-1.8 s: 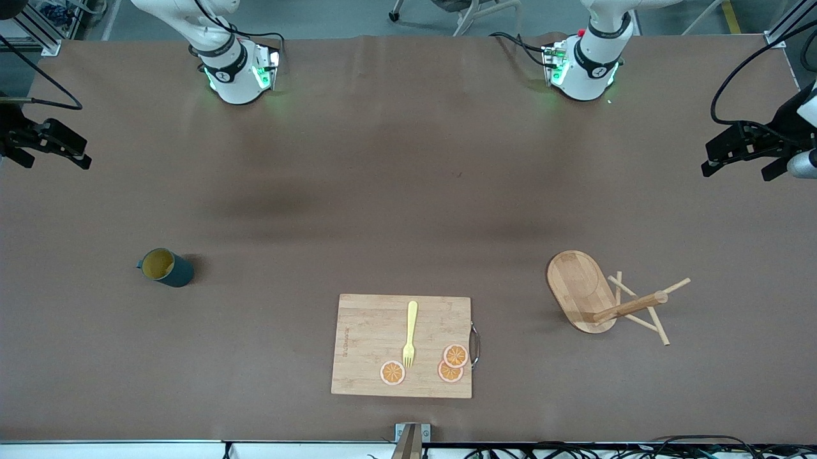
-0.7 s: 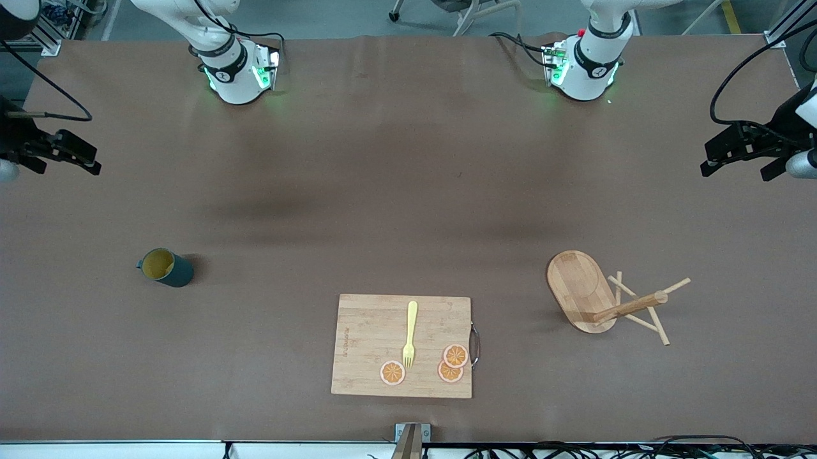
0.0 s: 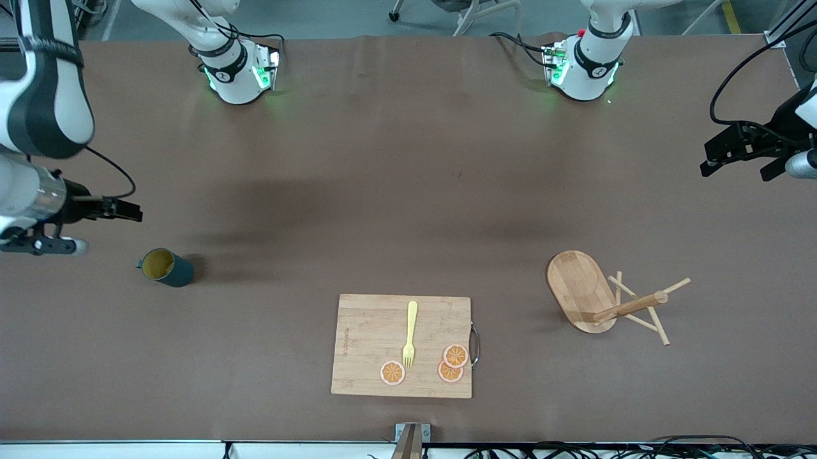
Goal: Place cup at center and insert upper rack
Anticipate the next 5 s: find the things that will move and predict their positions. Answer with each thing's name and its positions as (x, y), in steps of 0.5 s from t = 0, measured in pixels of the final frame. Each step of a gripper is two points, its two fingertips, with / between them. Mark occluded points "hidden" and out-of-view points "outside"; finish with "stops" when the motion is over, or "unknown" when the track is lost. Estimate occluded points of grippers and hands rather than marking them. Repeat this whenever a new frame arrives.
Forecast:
teal mug: (166, 268) (166, 268) (166, 268) (166, 268) (166, 268) (167, 270) (169, 272) (183, 265) hidden hidden hidden
robot's right gripper: (99, 216)/(140, 217) (130, 241)/(168, 241) (141, 256)/(177, 255) (146, 272)/(182, 270) (157, 273)/(189, 271) (166, 271)/(186, 270) (175, 268)/(177, 268) (195, 258)/(197, 258) (287, 231)/(288, 231) (371, 221)/(372, 221) (424, 211)/(425, 211)

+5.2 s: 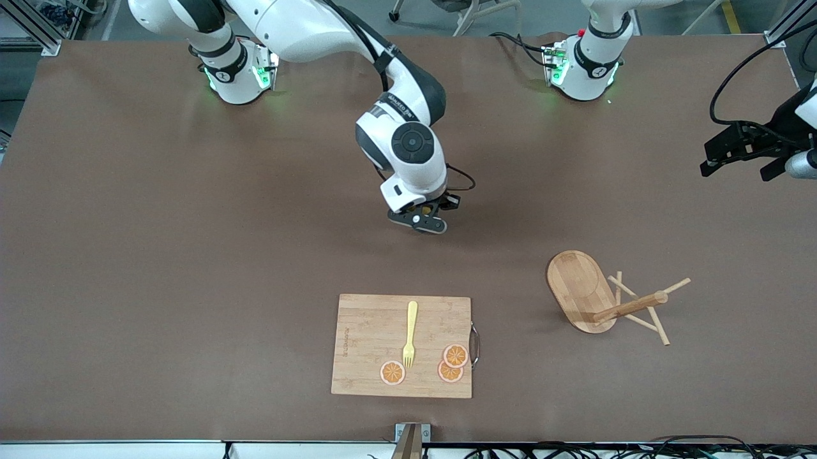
robot's left gripper: (704, 172)/(760, 176) (704, 172)/(760, 176) (704, 172)/(760, 176) (708, 173)/(764, 176) (707, 172)/(764, 176) (692, 172)/(746, 174) (618, 163)/(669, 163) (522, 144)/(571, 145) (425, 132)/(470, 130) (383, 150)/(420, 141) (375, 164)/(409, 155)
robot's right gripper: (435, 206)/(436, 207) (444, 219)/(446, 219) (444, 219)/(446, 219) (443, 219)/(446, 220) (437, 215)/(456, 220) (427, 211)/(461, 220) (345, 221)/(385, 235) (186, 235)/(232, 247) (73, 228)/(122, 235) outside/(28, 199) outside/(52, 208)

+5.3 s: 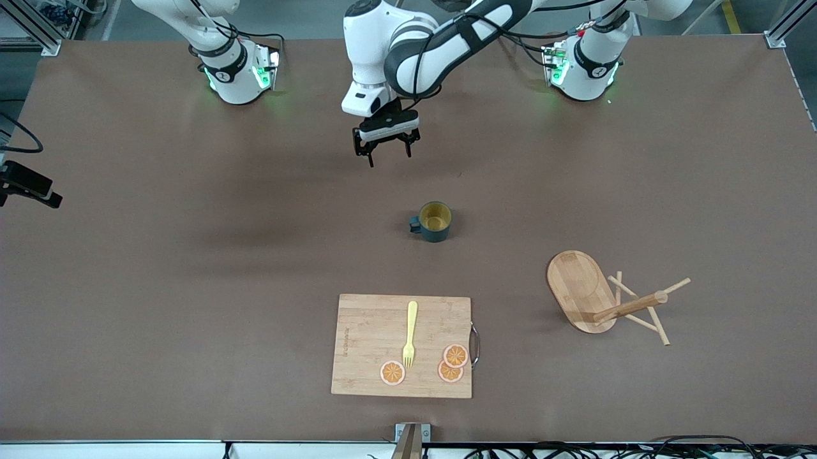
robot's left gripper: (372, 164)/(406, 155) (367, 167)/(400, 158) (379, 178)/(411, 168) (379, 188)/(410, 177) (382, 193)/(413, 183) (385, 204)/(416, 195) (379, 210)/(411, 202) (386, 220)/(417, 211) (386, 224)/(417, 215) (383, 223)/(414, 215) (384, 229)/(415, 221)
robot's right gripper: (5, 200)/(56, 202) (1, 190)/(54, 191) (15, 187)/(65, 189) (11, 186)/(62, 188) (12, 186)/(62, 188) (10, 186)/(61, 188) stops

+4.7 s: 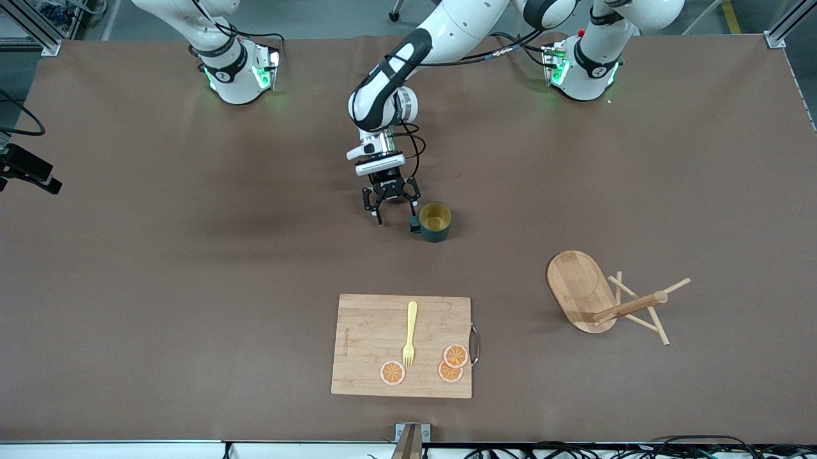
teal mug: (433, 222) (433, 222) (433, 222) (433, 222) (426, 226) (419, 230) (413, 231) (411, 232) (430, 227) (452, 222) (482, 223)
robot's left gripper: (383, 224)/(413, 217) (384, 229)/(415, 222) (383, 232)/(415, 225) (386, 235)/(416, 228) (392, 239)/(410, 236) (398, 241)/(402, 240) (392, 242)/(394, 242) (382, 241)/(384, 241) (392, 240)/(393, 239) (421, 239)/(422, 238) (463, 250)/(464, 248)

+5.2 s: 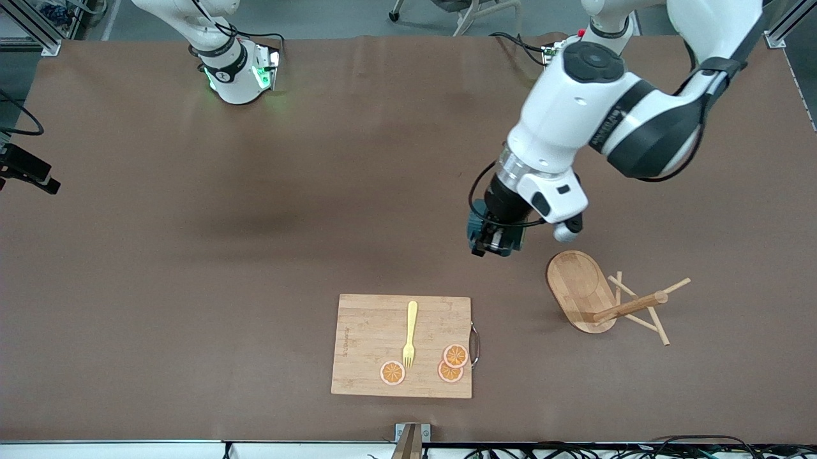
teal mug: (493, 223) (525, 221) (545, 226) (559, 231) (572, 236) (580, 243) (586, 250) (590, 254) (595, 260) (599, 266) (602, 271)
robot's left gripper: (476, 253)/(477, 251) (510, 254)/(511, 252) (533, 257)/(533, 255) (551, 263)/(551, 261) (561, 267)/(561, 265) (572, 273)/(572, 271) (575, 278)/(575, 276) (578, 282)/(578, 280) (585, 288)/(585, 286) (593, 295)/(593, 293) (598, 299)/(598, 297)
robot's right gripper: (3, 186)/(55, 189) (4, 186)/(56, 189) (4, 187)/(56, 189) (6, 187)/(57, 189) (8, 188)/(59, 190) (11, 189)/(64, 190) (20, 189)/(73, 189) stops

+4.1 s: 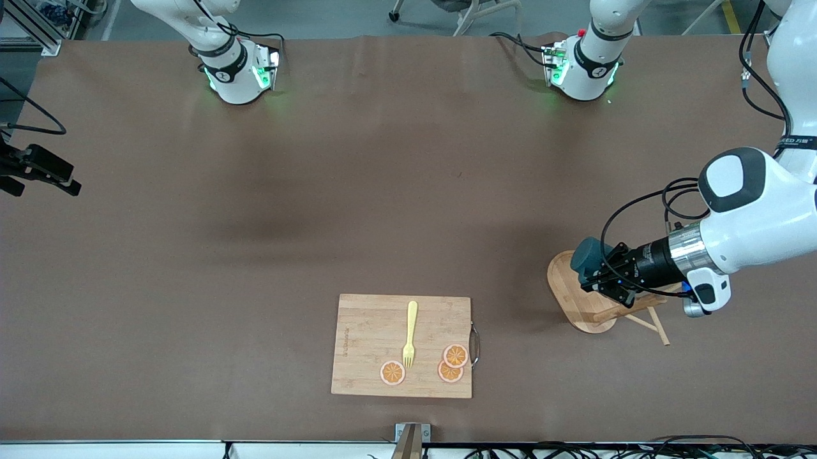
teal mug: (596, 261) (599, 266) (602, 271) (605, 276) stops
robot's left gripper: (585, 289)/(585, 287) (593, 295)/(593, 294) (599, 299)/(599, 297) (601, 302)/(601, 297) (611, 318)/(610, 286) (620, 325)/(617, 286) (628, 326)/(624, 287) (643, 318)/(641, 280) (653, 281)/(675, 252) (675, 241)/(715, 226) (704, 219)/(749, 207)

